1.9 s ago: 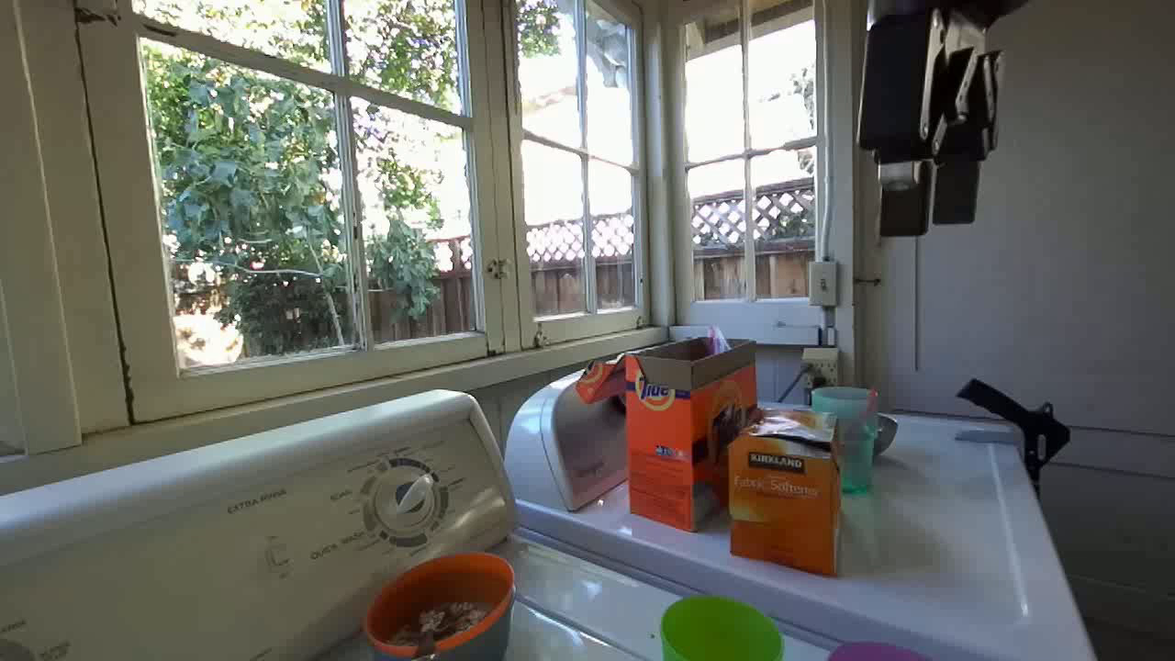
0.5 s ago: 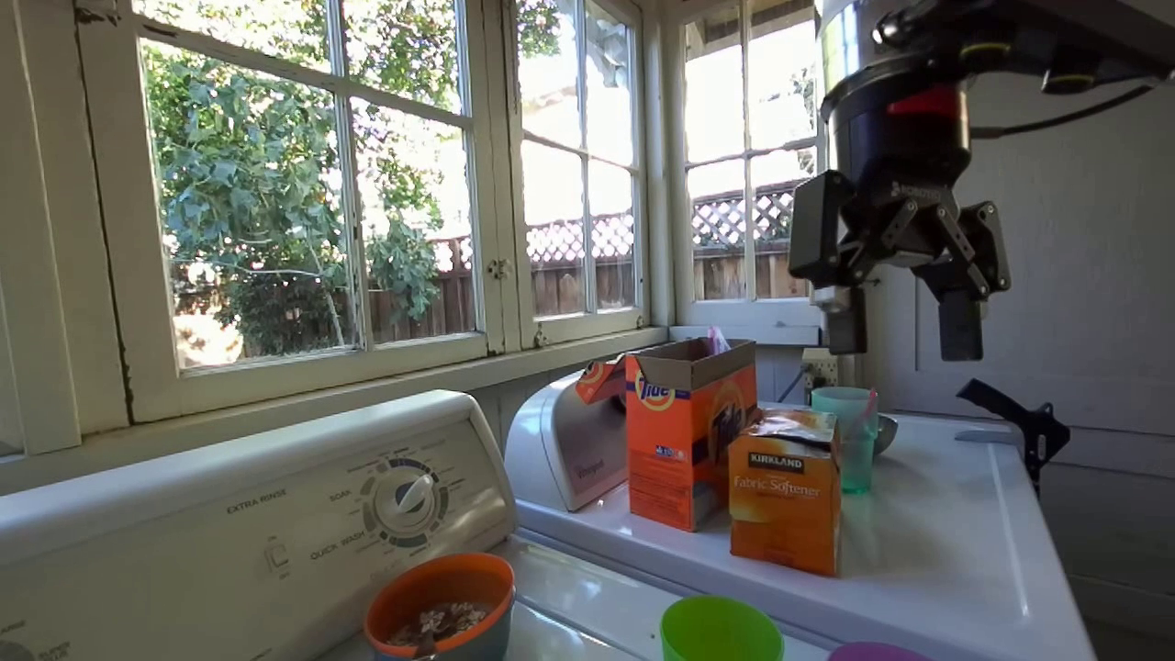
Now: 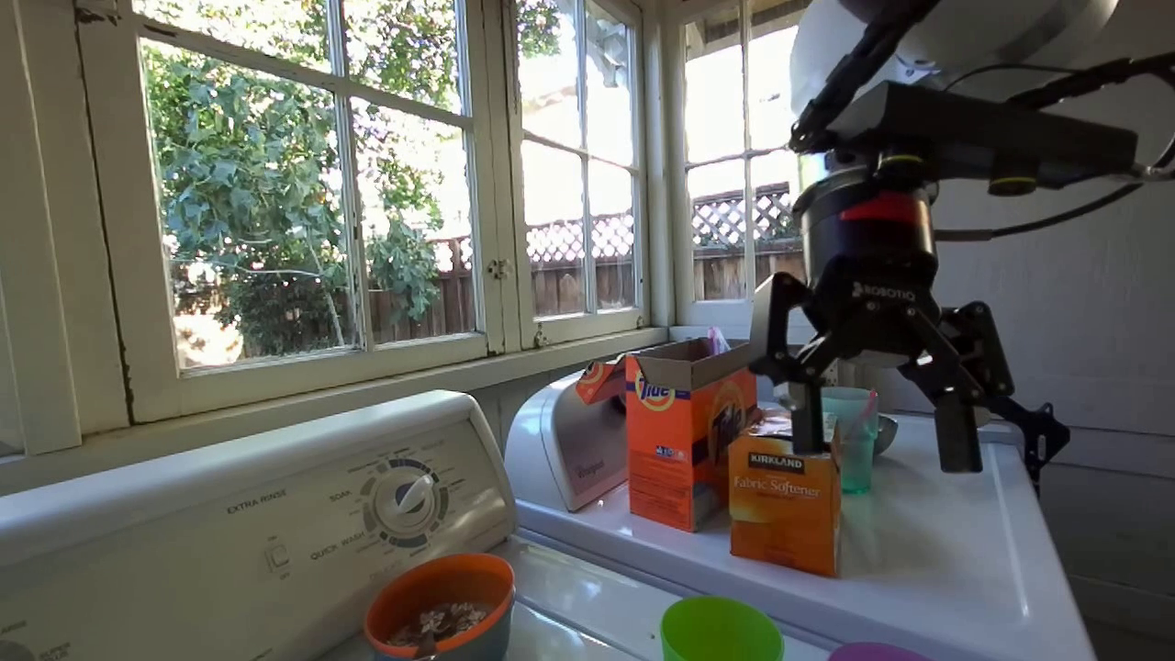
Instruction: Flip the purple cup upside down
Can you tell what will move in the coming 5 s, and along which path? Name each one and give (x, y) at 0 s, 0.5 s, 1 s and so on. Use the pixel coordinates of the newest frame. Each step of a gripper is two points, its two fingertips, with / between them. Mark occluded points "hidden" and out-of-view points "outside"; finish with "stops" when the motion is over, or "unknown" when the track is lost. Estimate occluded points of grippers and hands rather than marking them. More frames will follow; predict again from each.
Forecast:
green cup: (722, 637) (722, 637) (722, 637) (722, 637) (722, 637) (722, 637) (720, 637) (713, 635) (699, 635) stops
gripper: (959, 472)/(820, 458) (943, 530)/(804, 519) (952, 536)/(812, 527) (973, 588)/(829, 587) (998, 644)/(851, 650) outside/(825, 659) outside outside outside outside outside/(786, 639)

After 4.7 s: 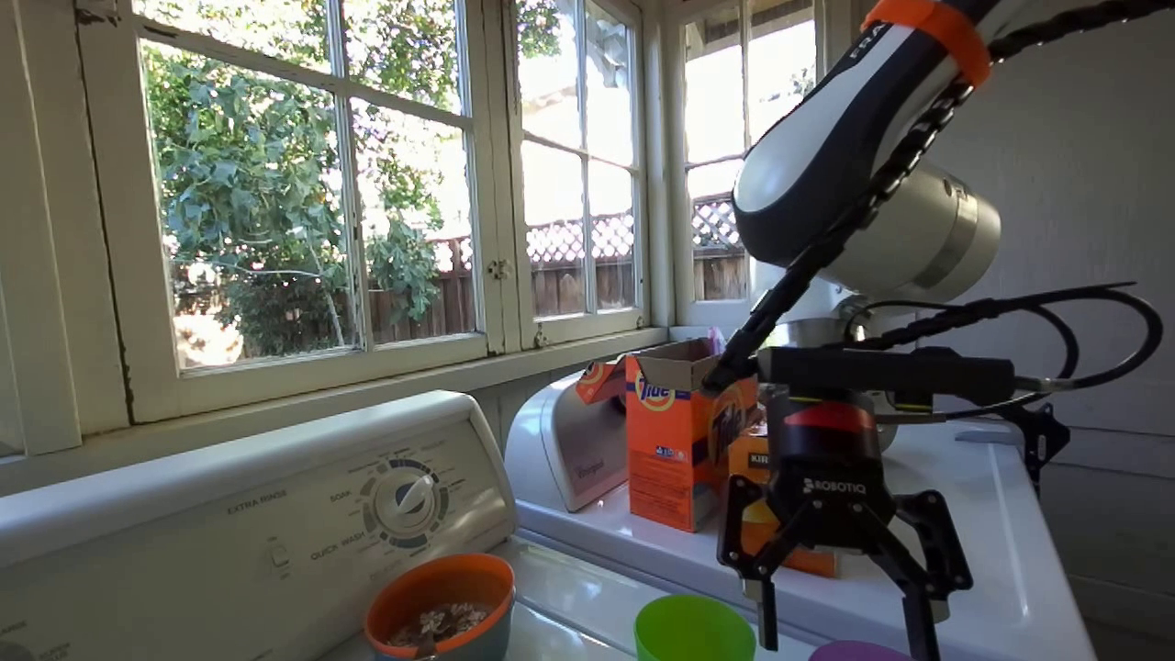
purple cup: (859, 656) (859, 656) (859, 656) (858, 654) (858, 652) (870, 647) (882, 642) (887, 641) (888, 645) (889, 648) hidden
gripper: outside/(781, 655) outside/(797, 643) outside outside outside outside outside outside outside outside outside

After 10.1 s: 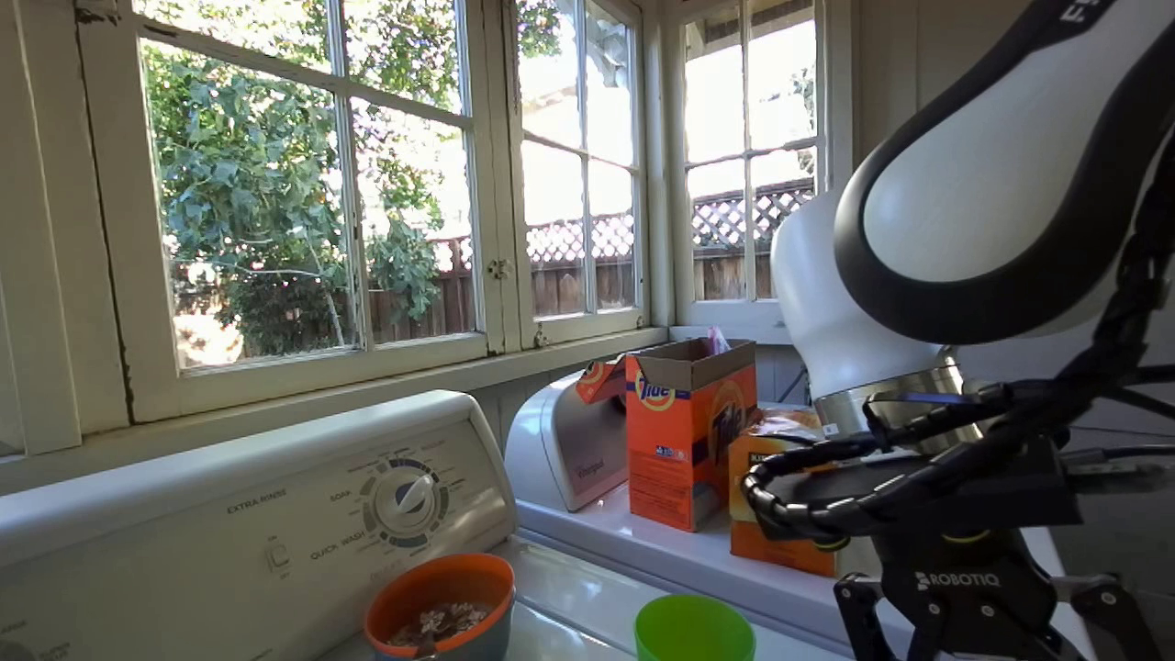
purple cup: hidden (1001, 650) (985, 640) (961, 626) (953, 622) (954, 627) (955, 630) hidden (1032, 634) (1013, 636) (1013, 641)
gripper: outside outside outside/(923, 637) (1024, 636)/(897, 609) (1016, 634)/(890, 607) (1002, 604)/(882, 577) (1034, 612)/(907, 581) (1076, 632)/(940, 596) (1096, 627)/(958, 587) (1080, 627)/(951, 586) (1087, 638)/(958, 591)

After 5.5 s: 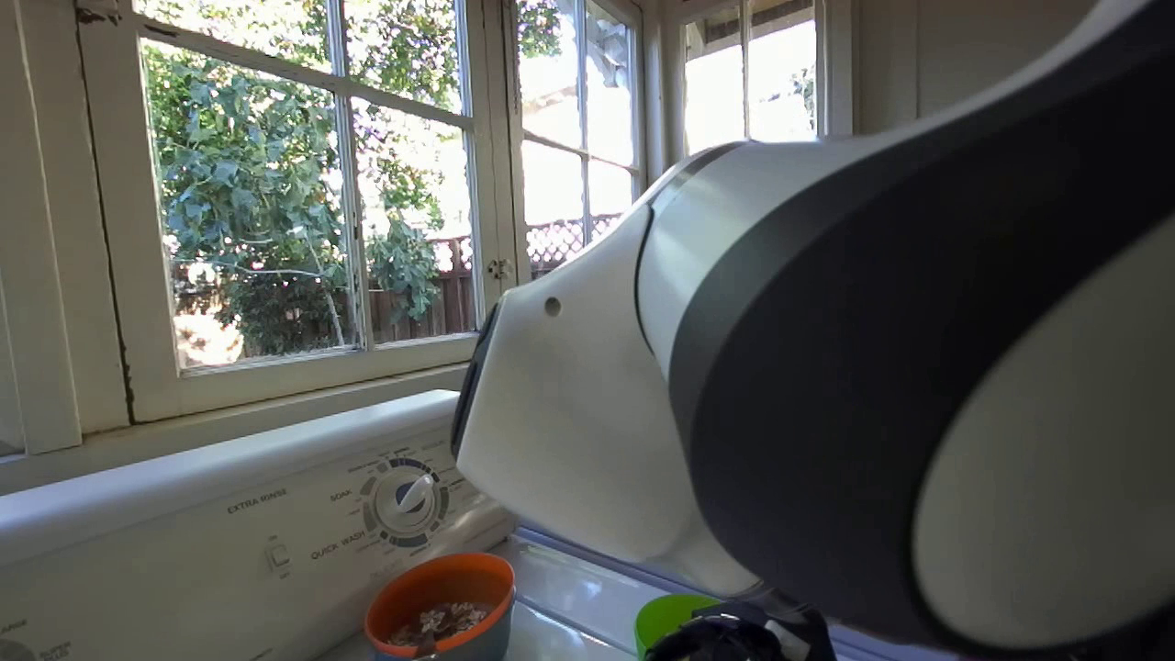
gripper: (1113, 653)/(980, 598) outside/(961, 605) outside/(959, 605) outside/(948, 616) outside/(935, 644) outside/(913, 648) outside/(887, 656) outside/(872, 651) outside/(864, 654) outside outside

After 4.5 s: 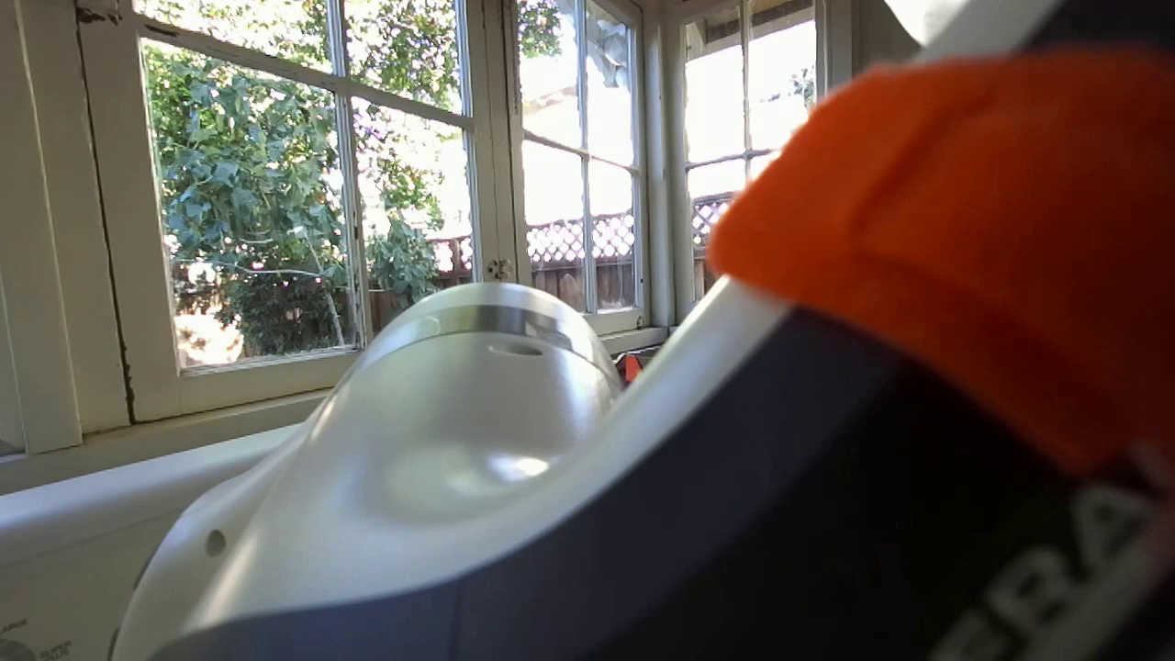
gripper: outside outside outside outside outside outside outside outside/(840, 656) outside/(831, 615) (941, 652)/(829, 560) (931, 602)/(827, 517)

